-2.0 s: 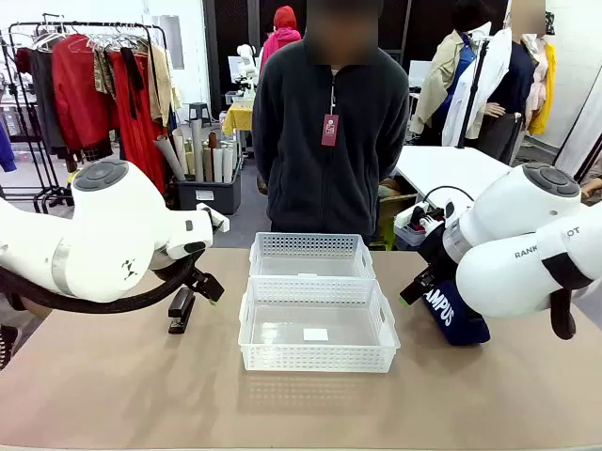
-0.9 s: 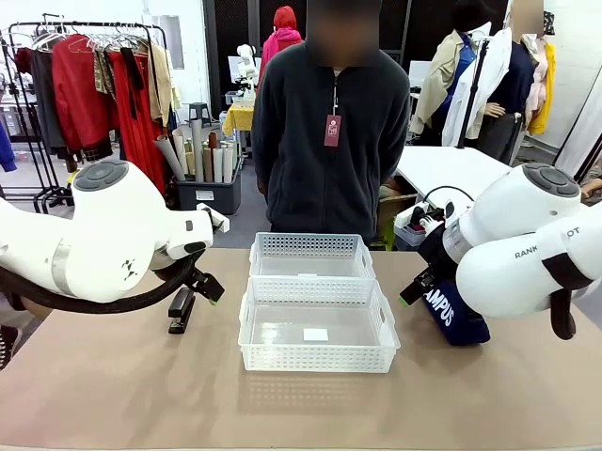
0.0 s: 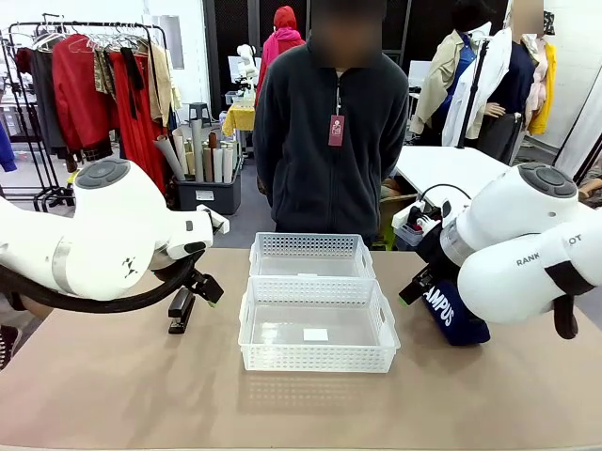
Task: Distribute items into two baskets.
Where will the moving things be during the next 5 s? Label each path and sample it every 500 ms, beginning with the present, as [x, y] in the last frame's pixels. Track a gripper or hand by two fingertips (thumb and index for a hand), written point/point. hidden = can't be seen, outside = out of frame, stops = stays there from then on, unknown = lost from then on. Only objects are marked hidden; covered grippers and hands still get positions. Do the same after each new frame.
robot's left gripper: [215, 303]/[183, 285] [207, 301]/[174, 285] [209, 299]/[175, 283] [208, 300]/[174, 284] [212, 292]/[174, 280] [252, 255]/[214, 260] [257, 252]/[222, 259] [266, 225]/[235, 251] [260, 146]/[245, 190] [243, 111]/[237, 161] [233, 93]/[230, 144]
robot's right gripper: [428, 280]/[401, 301] [427, 264]/[397, 287] [425, 267]/[394, 290] [426, 267]/[395, 290] [407, 271]/[374, 284] [399, 232]/[368, 226] [401, 228]/[372, 219] [373, 207]/[359, 167] [387, 172]/[386, 122] [417, 146]/[426, 92] [436, 137]/[447, 82]

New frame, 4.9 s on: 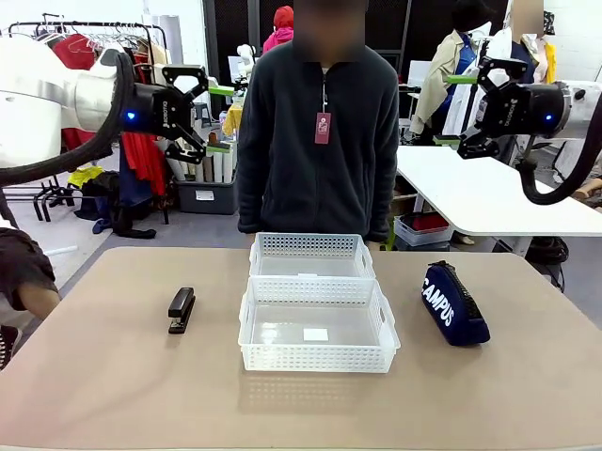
hand on the left: [256, 250]/[252, 258] [254, 251]/[250, 259] [253, 253]/[249, 261] [249, 254]/[244, 262] [246, 257]/[240, 265] [247, 256]/[242, 264] [252, 252]/[248, 261] [255, 251]/[251, 259] stops
hand on the right: [367, 256]/[372, 264] [367, 258]/[372, 266] [386, 221]/[389, 231] [409, 201]/[426, 214] [412, 204]/[436, 230] [410, 207]/[434, 240] stops
robot's right gripper: [434, 138]/[445, 83] [439, 137]/[451, 82] [439, 138]/[450, 83] [439, 138]/[450, 83] [439, 138]/[450, 83] [439, 138]/[450, 83] [438, 141]/[448, 87] [451, 170]/[433, 126] [485, 201]/[450, 186] [501, 235]/[463, 228] [500, 239]/[462, 233]

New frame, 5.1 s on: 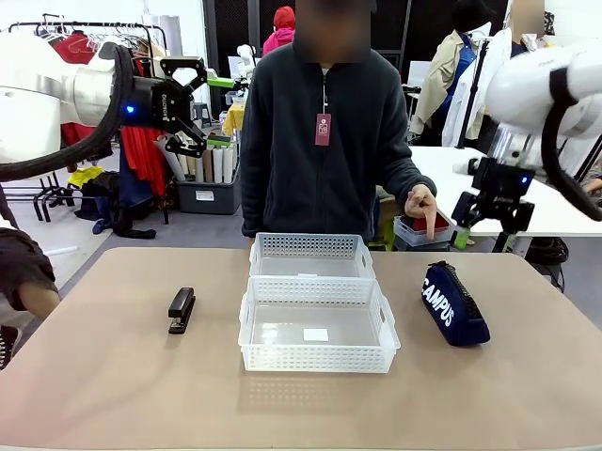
navy CAMPUS pencil case: [455, 304] [455, 304] [456, 305] [456, 305] [460, 304] [459, 293] [442, 254] [441, 207] [452, 167] stops
hand on the right: [412, 206]/[431, 239] [414, 209]/[431, 241] [414, 207]/[430, 232] [413, 205]/[429, 223] [398, 204]/[400, 215] [371, 248]/[376, 255] [362, 249]/[367, 256] stops
robot's right gripper: [498, 248]/[460, 242] [485, 281]/[447, 280] [474, 290]/[437, 290] [468, 294]/[444, 295] [458, 294]/[452, 294] [456, 283]/[452, 283] [442, 242]/[438, 241] [441, 195]/[437, 193] [454, 158]/[450, 156] stops

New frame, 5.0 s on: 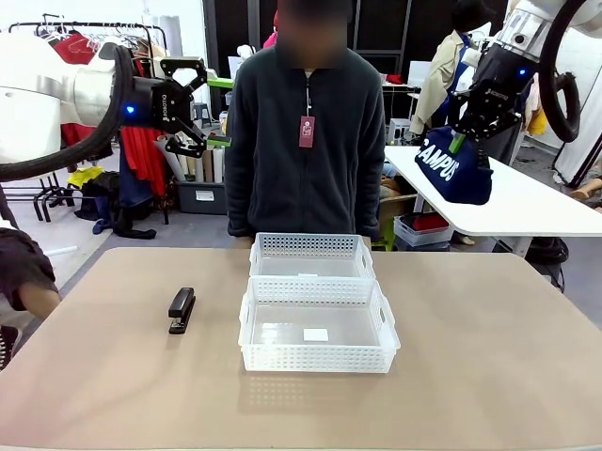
navy CAMPUS pencil case: [453, 165] [453, 165] [453, 165] [453, 165] [453, 165] [453, 165] [449, 150] [444, 130] [440, 116] [431, 119] [390, 128]
hand on the left: [249, 250]/[244, 258] [248, 250]/[243, 258] [246, 250]/[241, 258] [245, 252]/[240, 260] [246, 250]/[241, 258] [253, 248]/[248, 256] [256, 246]/[251, 254] [258, 245]/[254, 253] stops
hand on the right: [360, 250]/[365, 257] [352, 210]/[351, 219] [329, 183]/[339, 208] [327, 205]/[332, 237] [329, 200]/[332, 237] [333, 193]/[335, 230] [335, 190]/[337, 226] [337, 188]/[339, 224] stops
robot's right gripper: [456, 154]/[452, 153] [456, 154]/[452, 153] [456, 154]/[452, 153] [456, 154]/[452, 153] [456, 154]/[452, 153] [456, 154]/[452, 153] [450, 154]/[446, 153] [447, 118]/[444, 118] [442, 108]/[440, 109] [438, 112]/[435, 113] [393, 119]/[392, 120]

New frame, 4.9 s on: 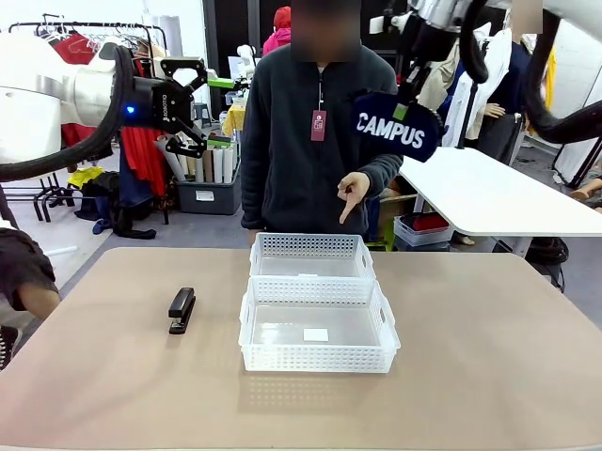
navy CAMPUS pencil case: [396, 126] [366, 135] [344, 147] [334, 160] [327, 168] [325, 173] stops
hand on the left: [260, 243]/[256, 252] [261, 230]/[258, 238] [267, 194]/[255, 197] [275, 151]/[247, 143] [276, 153]/[247, 145] [275, 150]/[245, 150] [276, 148]/[245, 148] [276, 174]/[267, 184] [278, 191]/[277, 208] [280, 201]/[279, 224] [281, 209]/[279, 236]
hand on the right: [339, 188]/[341, 223] [341, 197]/[340, 215] [351, 218]/[352, 226] [361, 243]/[369, 252] [357, 247]/[364, 256] stops
robot's right gripper: [402, 118]/[400, 119] [367, 123]/[367, 125] [348, 140]/[348, 142] [341, 151]/[342, 153] [334, 160]/[334, 161] [330, 164]/[330, 166] stops

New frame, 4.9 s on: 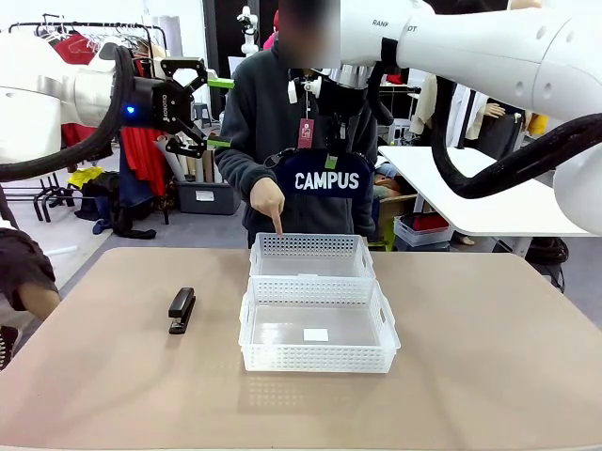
navy CAMPUS pencil case: [325, 173] [322, 190] [319, 218] [320, 229] [321, 241] [320, 251] [320, 258] [319, 261] stops
hand on the left: [281, 210]/[280, 237] [278, 206]/[275, 233] [281, 207]/[276, 234] [281, 209]/[274, 233] [281, 210]/[273, 232] [281, 209]/[273, 231] [277, 214]/[270, 235] [268, 228]/[262, 244] [259, 243]/[255, 253] stops
hand on the right: [357, 249]/[362, 257] [365, 248]/[371, 256] [369, 246]/[375, 254] stops
robot's right gripper: [330, 166]/[330, 167] [328, 179]/[328, 181] [323, 209]/[324, 210] [324, 227]/[325, 228] [325, 232]/[326, 234] [325, 243]/[325, 245] [323, 253]/[323, 255] [322, 258]/[322, 259] [322, 254]/[322, 260] [323, 243]/[323, 256] [323, 236]/[323, 250]

